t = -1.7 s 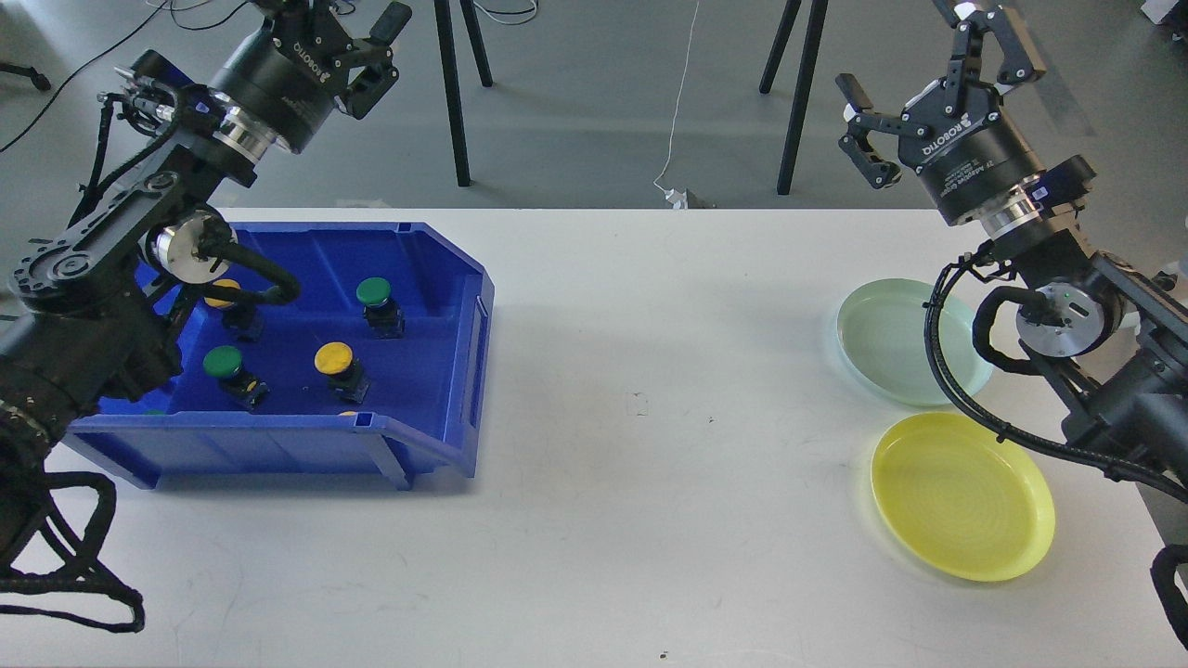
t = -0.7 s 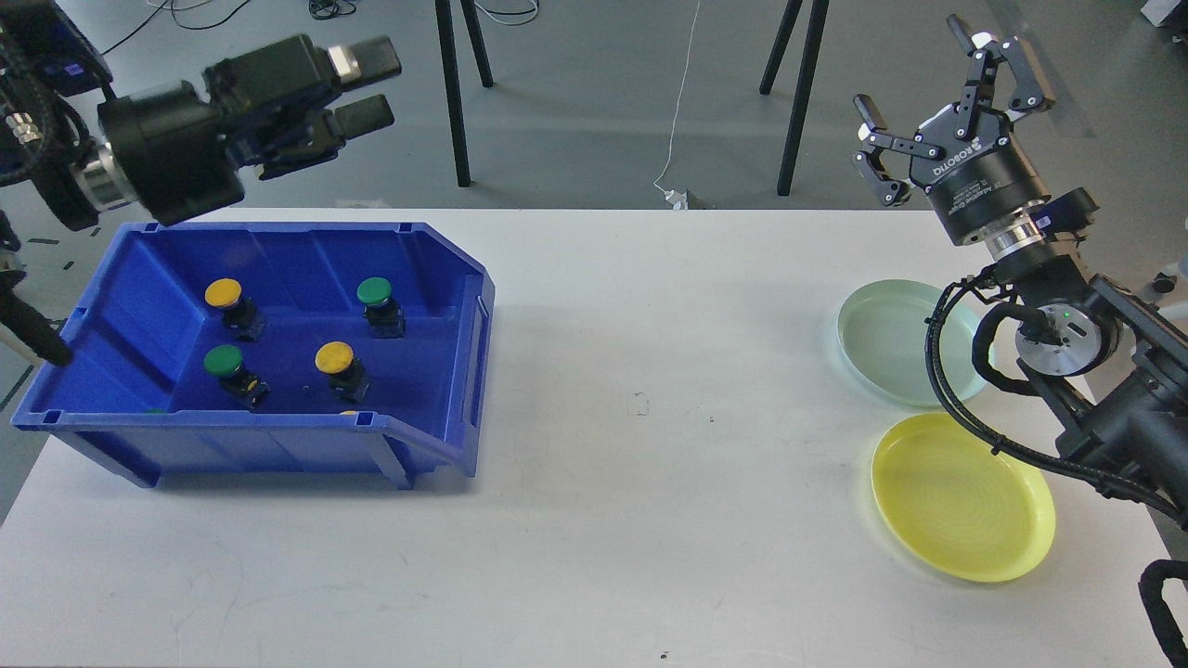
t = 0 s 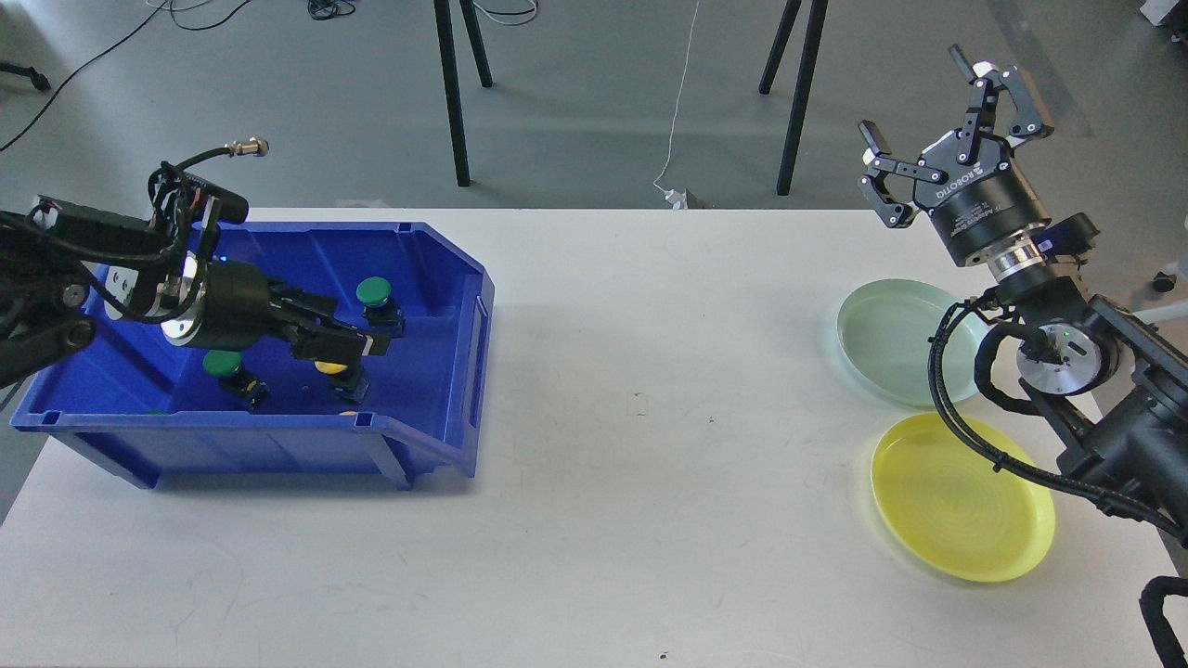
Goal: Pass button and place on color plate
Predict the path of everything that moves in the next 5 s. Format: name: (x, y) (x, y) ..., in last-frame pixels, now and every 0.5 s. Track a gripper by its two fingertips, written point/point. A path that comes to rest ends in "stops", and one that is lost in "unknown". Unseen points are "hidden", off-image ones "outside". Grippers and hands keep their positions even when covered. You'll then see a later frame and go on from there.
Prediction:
yellow push button: (342, 371) (342, 371) (343, 371) (344, 371) (346, 371) (354, 357) (486, 222) (604, 136) (662, 181) stops
robot's left gripper: (379, 342)/(328, 314) (358, 346)/(305, 316) (354, 364)/(301, 336) (364, 367)/(322, 344) (356, 366)/(340, 358) (356, 343)/(351, 340) (386, 115)/(381, 116) (587, 122)/(586, 129) (643, 166)/(641, 172) stops
robot's right gripper: (954, 49)/(869, 117) (963, 52)/(877, 119) (961, 56)/(876, 123) (961, 59)/(876, 125) (960, 67)/(875, 133) (960, 66)/(875, 132) (990, 45)/(900, 112) (946, 88)/(879, 159) (764, 148)/(712, 216) (728, 139)/(673, 211) (714, 138)/(660, 211)

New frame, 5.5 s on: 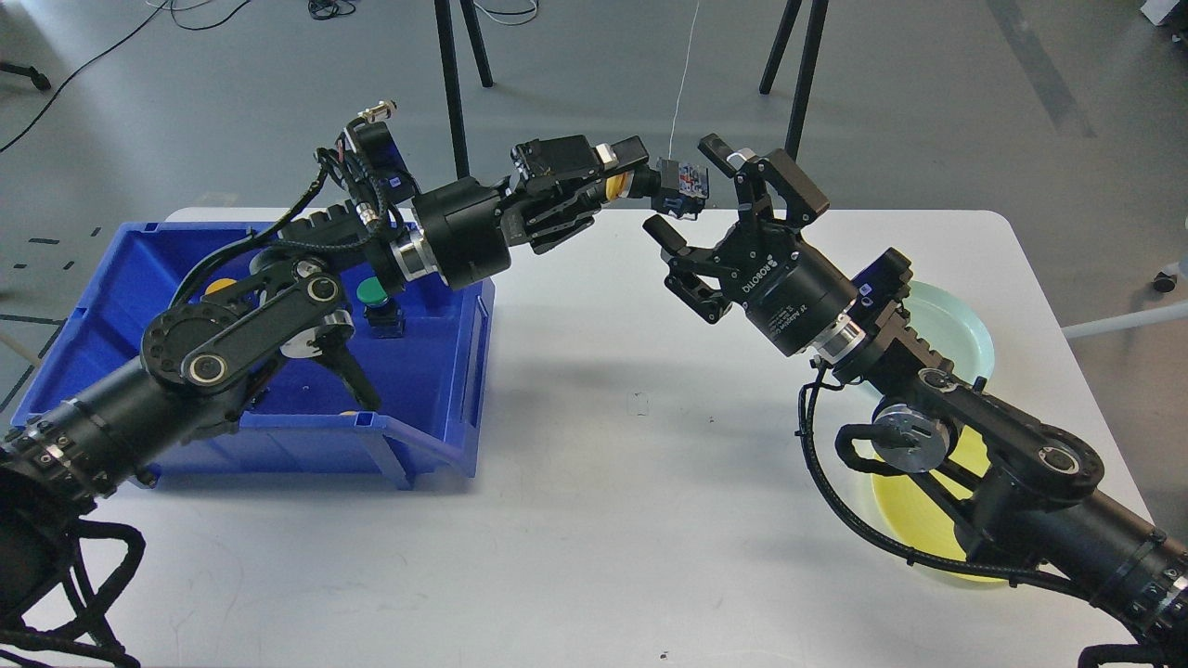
yellow push button: (659, 186) (657, 188) (657, 192) (706, 196) (811, 292) (909, 395) (966, 469) (953, 496) (932, 512) stops
robot's left gripper: (638, 171)/(637, 178) (638, 171)/(636, 178) (631, 154)/(625, 199) (625, 152)/(620, 203) (627, 154)/(622, 206) (628, 155)/(622, 208) (627, 155)/(622, 208) (627, 155)/(622, 208) (602, 140)/(598, 195) (428, 201)/(401, 220) (297, 332)/(246, 311)
robot's right gripper: (701, 143)/(652, 214) (656, 166)/(646, 183) (654, 171)/(654, 172) (711, 179)/(711, 180) (949, 330)/(948, 331) (976, 433)/(973, 448) (984, 436)/(977, 470) (1000, 446)/(991, 490) (1049, 337)/(1009, 393) (1065, 97)/(957, 168) (1027, 120)/(926, 188)

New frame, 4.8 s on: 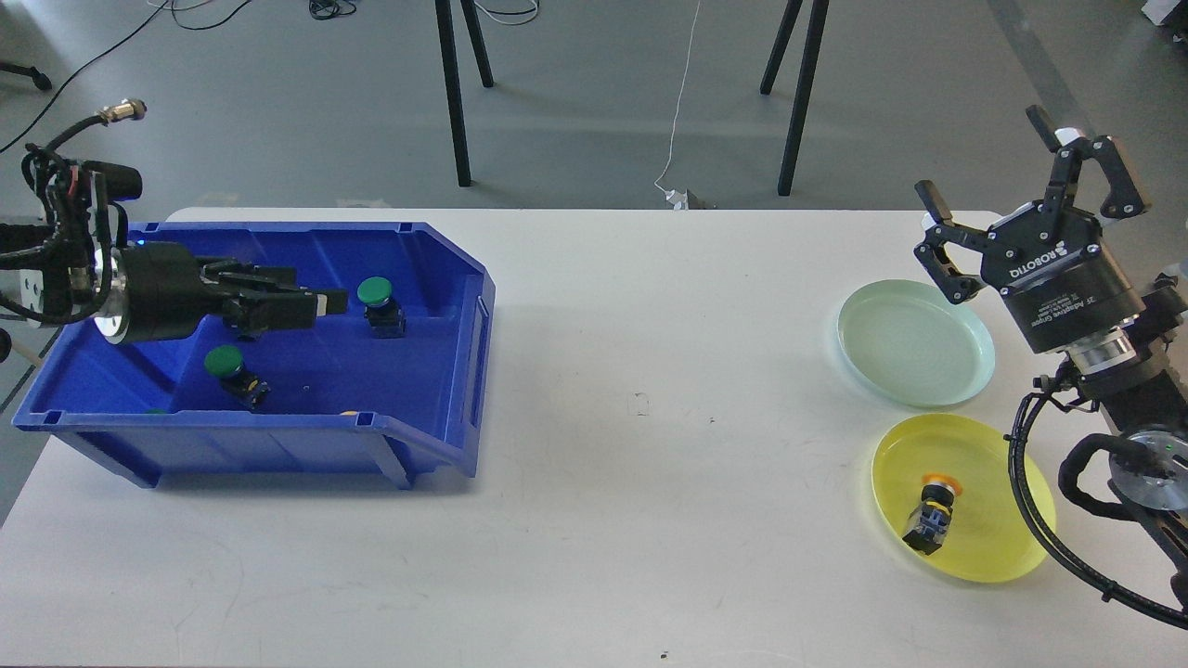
green push button: (234, 377) (234, 377) (234, 377) (234, 377) (234, 377) (234, 377) (237, 375) (240, 370) (245, 365) (257, 362) (260, 362)
robot's left gripper: (331, 306)/(282, 289) (264, 342)/(208, 321) (265, 351)/(207, 330) (260, 360)/(202, 340) (259, 363)/(208, 345) (259, 363)/(223, 351) (250, 358)/(239, 355) (249, 352)/(240, 349) (255, 346)/(246, 343) (268, 308)/(259, 304) (264, 304)/(248, 297)
robot's right gripper: (1029, 111)/(927, 179) (1029, 126)/(928, 193) (1030, 126)/(929, 193) (1027, 134)/(928, 201) stops

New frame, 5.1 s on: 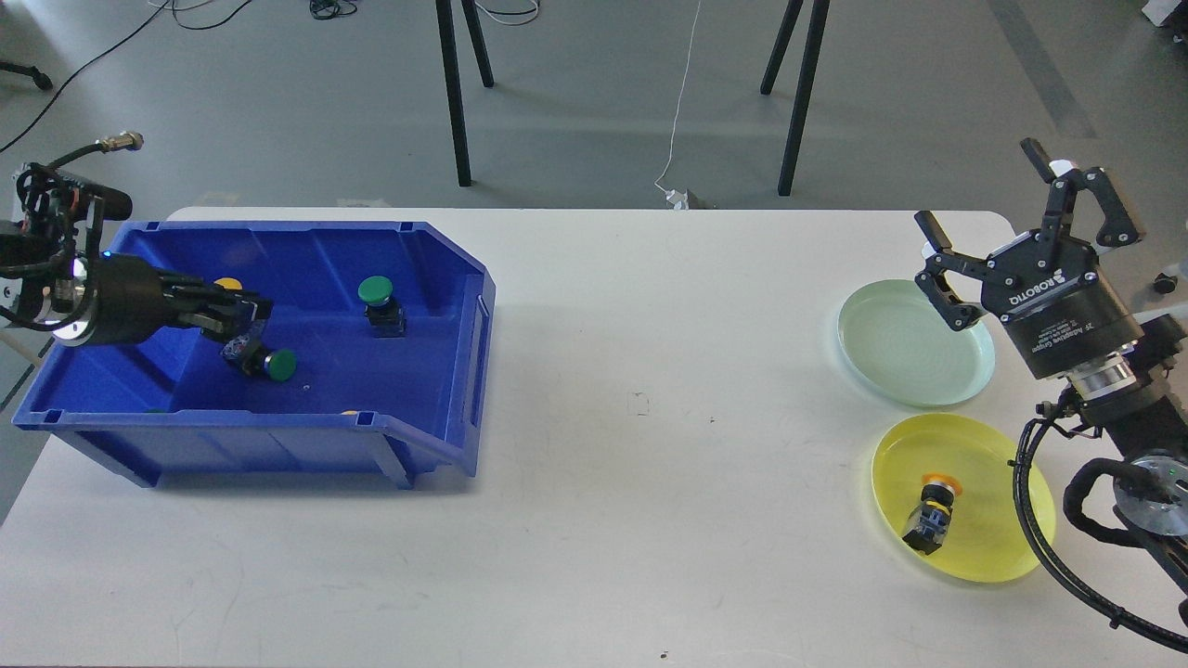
robot's left gripper: (266, 311)/(243, 302) (296, 331)/(260, 316) (366, 318)/(321, 302) (385, 321)/(336, 308) (394, 316)/(342, 306) (403, 310)/(351, 300) (397, 312)/(344, 303) (401, 308)/(348, 300) (400, 308)/(348, 301) (407, 307)/(356, 303) (404, 310)/(361, 307)
robot's right gripper: (1026, 142)/(927, 208) (1032, 148)/(933, 213) (1033, 153)/(935, 218) (1033, 153)/(935, 218) (1037, 153)/(938, 217) (1037, 155)/(939, 220) (1037, 161)/(939, 225) (1037, 161)/(940, 225) (1049, 161)/(950, 224) stops

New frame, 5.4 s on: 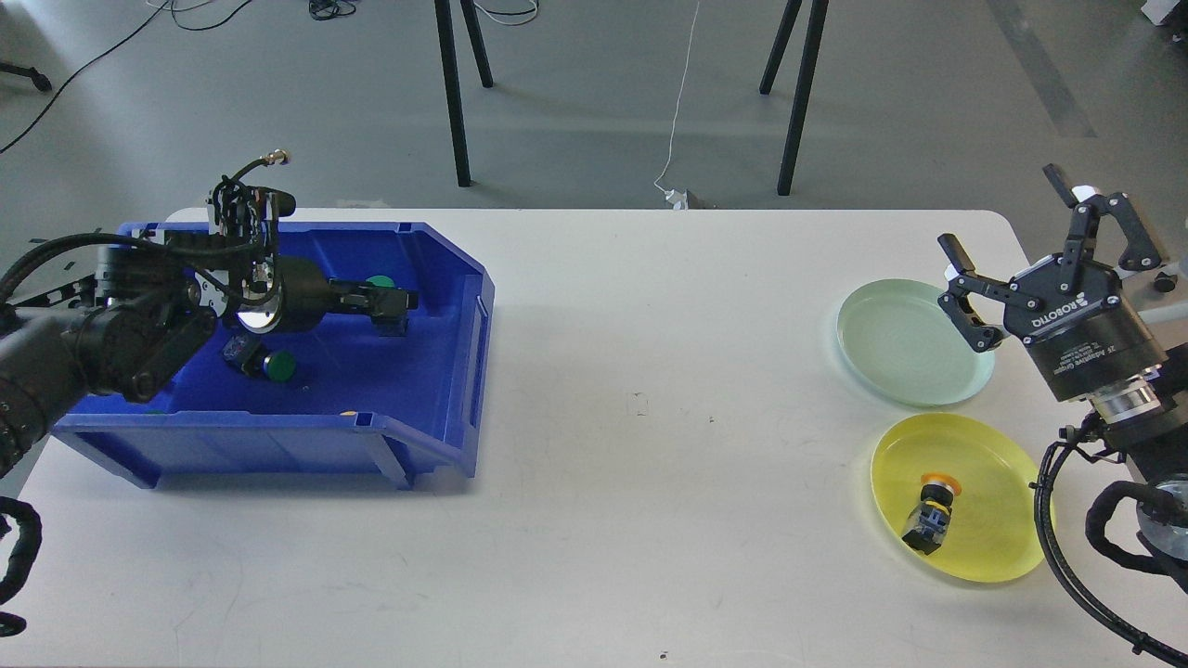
green push button: (386, 306) (388, 306) (393, 306) (395, 308) (359, 292) (345, 239) (588, 201) (612, 205) stops
robot's left gripper: (409, 303)/(366, 301) (406, 300)/(372, 298) (399, 300)/(382, 299) (398, 300)/(388, 299) (362, 287)/(351, 286) (311, 203)/(302, 203) (570, 165)/(569, 176) (597, 194)/(597, 205) stops
robot's right gripper: (1049, 168)/(951, 231) (1049, 169)/(951, 231) (1053, 168)/(953, 230) (1052, 168)/(953, 231) (1051, 169)/(952, 232) (1042, 175)/(945, 237) (985, 193)/(908, 260) (777, 202)/(727, 267) (709, 182)/(665, 250) (658, 181)/(619, 249) (631, 183)/(604, 229)

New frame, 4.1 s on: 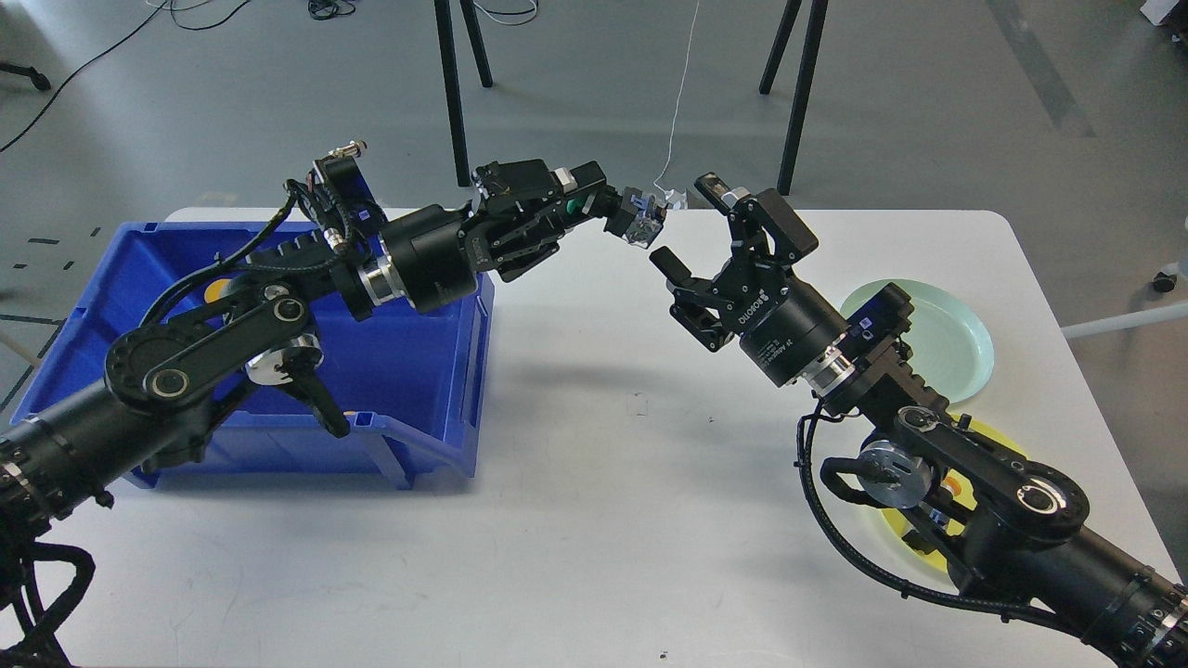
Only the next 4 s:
green push button: (616, 212) (614, 212) (611, 213) (631, 207) (673, 202) (883, 225) (947, 314) (944, 324) (926, 325)
robot's left gripper: (598, 194)/(597, 206) (596, 194)/(596, 205) (595, 193)/(594, 205) (590, 180)/(588, 222) (582, 178)/(580, 235) stops
robot's right gripper: (701, 181)/(658, 248) (648, 180)/(609, 248) (627, 186)/(605, 225) (608, 202)/(608, 203) (621, 205)/(621, 205) (944, 232)/(944, 232) (960, 305)/(956, 328) (963, 300)/(956, 336) (967, 295)/(958, 337)

